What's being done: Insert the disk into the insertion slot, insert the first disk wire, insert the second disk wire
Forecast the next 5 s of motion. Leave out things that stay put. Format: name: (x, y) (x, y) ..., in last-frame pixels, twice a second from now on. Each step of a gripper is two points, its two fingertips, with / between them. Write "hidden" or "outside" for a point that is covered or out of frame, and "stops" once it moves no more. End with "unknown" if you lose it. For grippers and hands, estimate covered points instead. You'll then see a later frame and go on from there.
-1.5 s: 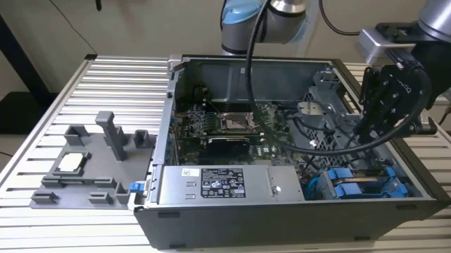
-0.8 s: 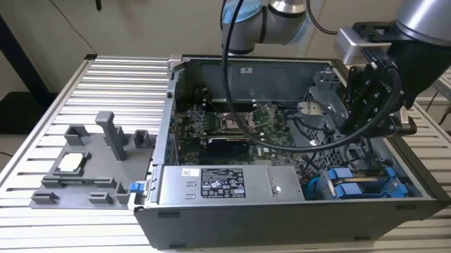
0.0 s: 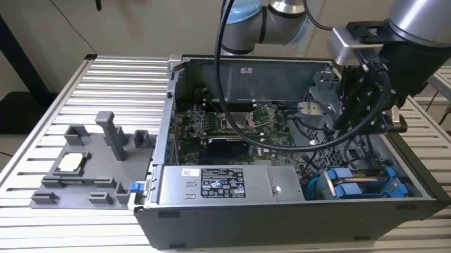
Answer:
gripper: (340, 128)/(344, 136) (338, 128)/(342, 136) (334, 128)/(338, 136) (331, 128)/(336, 136) (330, 127)/(334, 135) (328, 126)/(332, 134) (327, 126)/(331, 134) stops

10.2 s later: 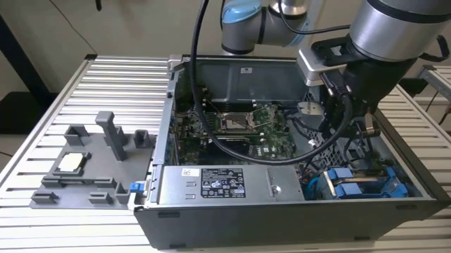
black disk power cable: (308, 135) (308, 135) (308, 135) (308, 135) (308, 135) (308, 135) (309, 135) (313, 138) (317, 140) (323, 143) (327, 145)
gripper: (326, 130)/(328, 134) (326, 128)/(329, 133) (326, 127)/(330, 136) (326, 128)/(330, 136) (327, 129)/(329, 133) (327, 129)/(328, 132) (328, 129)/(329, 131) (332, 133)/(334, 135) (337, 139)/(339, 142) (342, 146)/(343, 149) (349, 151)/(351, 153)

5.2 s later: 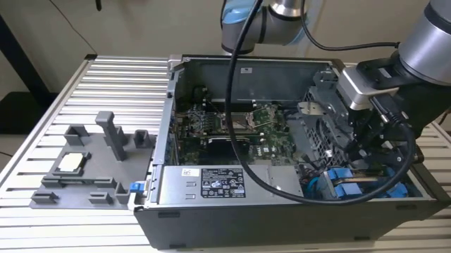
black disk power cable: (329, 146) (332, 147) (334, 148) (334, 148) (332, 147) (320, 141) (315, 138) (312, 137) stops
gripper: (354, 151)/(355, 154) (359, 153)/(361, 156) (360, 154)/(361, 156) (361, 155)/(362, 157) (362, 155)/(364, 158) (362, 155)/(364, 158) (362, 148)/(365, 153) (348, 139)/(356, 155) (337, 131)/(345, 150) (331, 128)/(339, 147) (328, 127)/(336, 145)

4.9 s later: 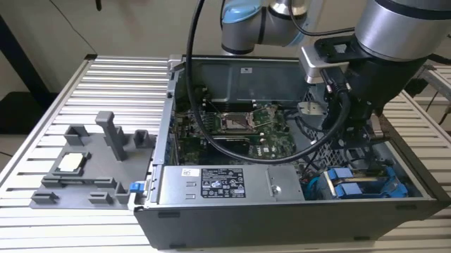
gripper: (329, 127)/(337, 145) (327, 129)/(333, 141) (329, 133)/(330, 135) (330, 134)/(331, 135) (331, 132)/(332, 134) (329, 129)/(334, 139) (329, 129)/(333, 138) (328, 126)/(330, 130) (328, 126)/(330, 129) (331, 127)/(332, 130) (335, 135)/(336, 138)

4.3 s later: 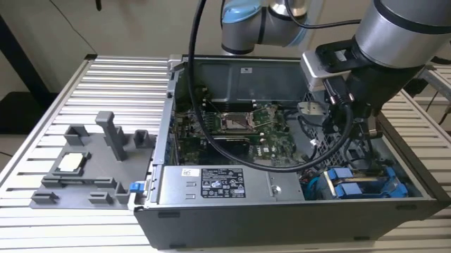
black disk power cable: (311, 135) (316, 138) (321, 141) (326, 143) (332, 146) (334, 147) (336, 148) stops
gripper: (329, 126)/(331, 129) (333, 132)/(334, 134) (339, 140)/(340, 143) (349, 146)/(351, 149) (359, 153)/(361, 156) (363, 158)/(365, 161) (364, 159)/(366, 162) (363, 159)/(365, 162) (366, 159)/(368, 162) stops

